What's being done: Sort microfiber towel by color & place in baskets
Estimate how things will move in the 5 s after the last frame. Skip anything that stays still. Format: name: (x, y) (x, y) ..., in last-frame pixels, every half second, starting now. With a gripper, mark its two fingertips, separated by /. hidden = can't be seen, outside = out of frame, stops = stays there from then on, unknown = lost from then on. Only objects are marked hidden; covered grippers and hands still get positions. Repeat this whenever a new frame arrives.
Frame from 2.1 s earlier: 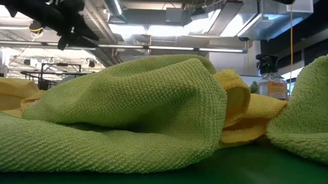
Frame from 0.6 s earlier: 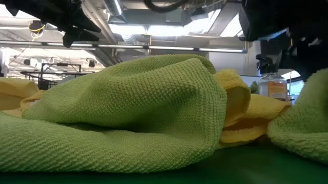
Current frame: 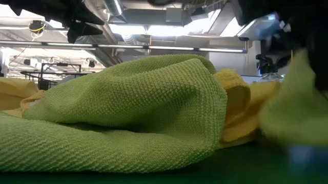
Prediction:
green microfiber towel: (302, 105) (283, 59) (241, 52) (200, 46) (190, 65) hidden hidden hidden hidden hidden hidden
yellow microfiber towel: (242, 108) (243, 107) (244, 110) (246, 113) stops
robot's left gripper: (103, 31)/(103, 23) (110, 28)/(110, 20) (121, 30)/(121, 22) (129, 22)/(126, 12) (130, 15)/(126, 2) (128, 7)/outside outside outside (33, 48)/(11, 27) (30, 77)/(13, 65) (29, 113)/(11, 107)
robot's right gripper: (322, 87)/(321, 88) (246, 17)/(246, 17) (199, 0)/(199, 1) (194, 26)/(194, 26) (185, 57)/(185, 57) (188, 97)/(188, 97) (190, 104)/(190, 104) (190, 105)/(190, 104) (189, 96)/(190, 94) (183, 81)/(183, 80) (180, 70)/(179, 69)

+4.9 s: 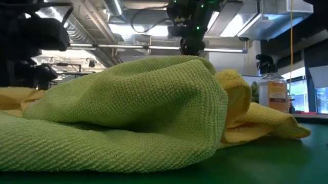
yellow microfiber towel: (15, 102) (19, 98) (23, 88) (27, 79) (66, 55) (113, 29) (141, 29) (139, 69) hidden hidden (134, 77)
green microfiber towel: (120, 119) (122, 119) (125, 120) (129, 121) (127, 121) (124, 119) stops
robot's left gripper: (27, 107)/(10, 101) (29, 135)/(10, 134) (24, 130)/(18, 129) (29, 89)/(28, 89) outside outside (126, 0)/(126, 0) (137, 62)/(137, 62) (136, 80)/(139, 79) (135, 80)/(141, 77) (133, 56)/(138, 53)
robot's right gripper: (180, 71)/(180, 70) (198, 66)/(194, 66) (214, 57)/(207, 58) (243, 62)/(233, 61) (250, 51)/(242, 51) (235, 53)/(227, 56) (216, 45)/(209, 50) (215, 43)/(207, 47) (215, 44)/(207, 48) stops

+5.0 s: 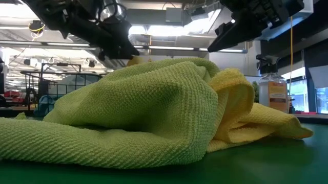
blue-grey microfiber towel: hidden hidden hidden hidden hidden hidden hidden (118, 69) (124, 37) (93, 41) (80, 69)
robot's left gripper: (133, 56)/(138, 53) (131, 42)/(136, 35) (138, 31)/(137, 20) (125, 62)/(125, 54) (120, 99)/(122, 98) (114, 124)/(118, 126) (126, 112)/(127, 112) (133, 60)/(133, 58) (116, 14)/(117, 13) (91, 15)/(92, 14) (79, 50)/(80, 50)

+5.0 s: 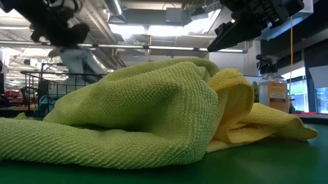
blue-grey microfiber towel: (80, 69) (68, 79) (65, 83) (64, 85) (63, 87) stops
yellow microfiber towel: (247, 113) (247, 113) (247, 113) (247, 113) (247, 113) (247, 113) (244, 114) (241, 113) (242, 109) (214, 76) (164, 42)
green microfiber towel: (122, 119) (122, 119) (122, 119) (122, 119) (122, 119) (122, 119) (121, 119) (120, 119) (124, 119) (126, 123) (118, 128)
robot's left gripper: (79, 50)/(80, 50) (69, 69)/(72, 70) (66, 70)/(74, 71) (76, 60)/(84, 59) (95, 43)/(101, 37) (110, 35)/(114, 28) (114, 40)/(118, 34) (119, 30)/(122, 21) (119, 22)/(118, 10) (127, 36)/(125, 24) (117, 28)/(112, 11)
robot's right gripper: (216, 45)/(209, 49) (223, 38)/(213, 45) (224, 34)/(216, 45) (225, 33)/(217, 45) (248, 26)/(232, 41) (252, 102)/(237, 105) (251, 144)/(237, 140) (238, 132)/(236, 131) (237, 93)/(236, 93) (211, 47)/(211, 47) (177, 17)/(177, 17)

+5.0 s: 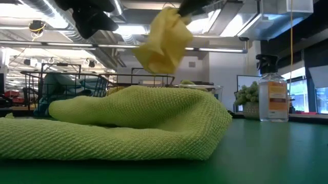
yellow microfiber towel: (164, 42) (144, 41) (136, 82) (136, 87) (138, 96) (138, 100) stops
green microfiber towel: (118, 128) (118, 128) (118, 128) (118, 128) (118, 128) (118, 128) (118, 128) (118, 128) (122, 125) (150, 97) (178, 69)
robot's left gripper: (117, 28)/(112, 11) (117, 25)/(113, 9) (118, 23)/(115, 6) (118, 23)/(115, 6) (118, 23)/(115, 6) (118, 23)/(114, 6) (139, 19)/(135, 1) (149, 65)/(143, 54) (133, 128)/(118, 126) (134, 135)/(130, 135) (161, 63)/(161, 63)
robot's right gripper: (177, 17)/(177, 17) (159, 21)/(159, 21) (149, 65)/(149, 65) (149, 74)/(149, 74) (149, 75)/(150, 73) (151, 69)/(153, 65) (171, 34)/(172, 32) (195, 10)/(194, 12) (221, 11)/(219, 14) (225, 31)/(223, 37) (230, 43)/(227, 50)

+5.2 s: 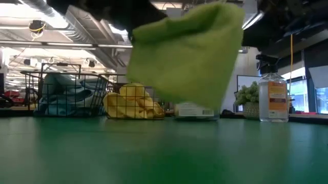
green microfiber towel: (189, 57) (206, 9) (200, 41) (194, 72) (192, 85) stops
robot's left gripper: (175, 29)/(175, 29) outside (183, 13)/(184, 13) (183, 57)/(183, 57) (185, 77)/(186, 77) (185, 71)/(189, 69) (174, 32)/(179, 29) outside outside (79, 15)/(79, 15) (79, 26)/(79, 26)
robot's right gripper: (237, 36)/(233, 43) (253, 46)/(249, 53) (259, 44)/(254, 52) stops

